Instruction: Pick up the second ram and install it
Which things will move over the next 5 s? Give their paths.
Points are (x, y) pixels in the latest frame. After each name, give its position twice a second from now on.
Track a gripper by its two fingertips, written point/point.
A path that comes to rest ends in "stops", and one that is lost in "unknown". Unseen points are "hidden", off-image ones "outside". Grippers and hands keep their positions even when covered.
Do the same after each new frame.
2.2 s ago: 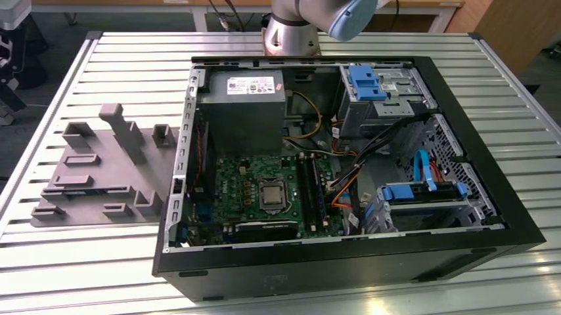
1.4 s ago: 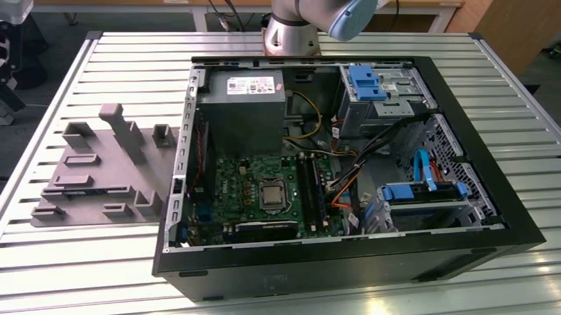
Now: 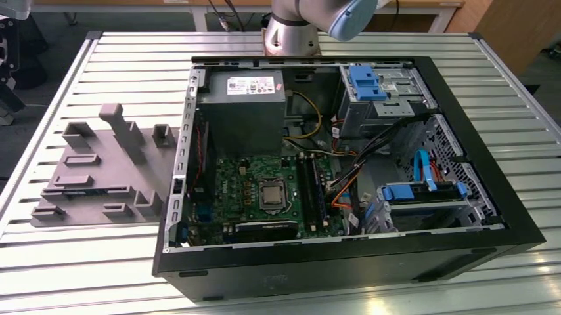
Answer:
gripper: (16, 118)/(16, 118) (16, 118)/(16, 118) (16, 118)/(16, 118) (16, 118)/(15, 119) (15, 119)/(15, 119) (15, 119)/(14, 120) (15, 120)/(14, 121) (15, 121)/(14, 121) (17, 120)/(15, 124) (23, 123)/(19, 131) (28, 127)/(23, 138)

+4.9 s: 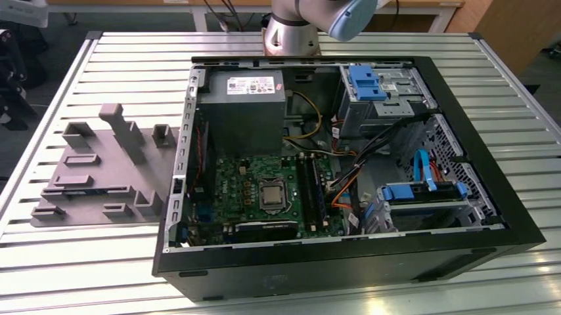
gripper: (27, 127)/(22, 136) (32, 130)/(25, 142) (34, 131)/(27, 144) (34, 131)/(27, 144) (35, 132)/(28, 145) (36, 133)/(29, 146) (38, 136)/(32, 149) (41, 139)/(34, 152) (44, 143)/(38, 156) (48, 148)/(42, 160) (53, 148)/(44, 166)

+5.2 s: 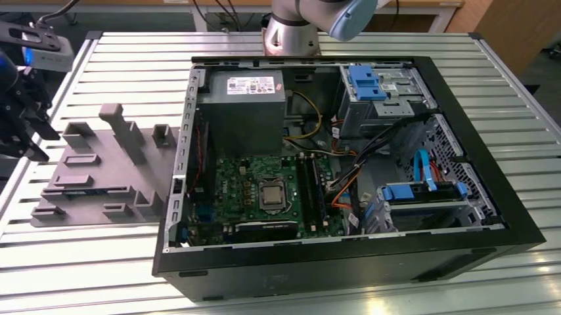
gripper: (53, 147)/(44, 168) (55, 149)/(45, 169) (57, 155)/(47, 175) (59, 159)/(51, 179) (62, 162)/(54, 182) (62, 162)/(54, 182) (63, 163)/(55, 182) (64, 164)/(56, 184) (66, 166)/(59, 186) stops

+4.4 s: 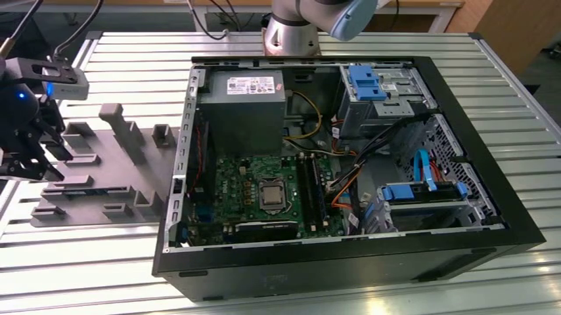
gripper: (67, 167)/(59, 186) (68, 168)/(60, 187) (70, 172)/(63, 192) (72, 175)/(65, 195) (73, 175)/(65, 195) (74, 177)/(67, 196) (77, 179)/(70, 199) stops

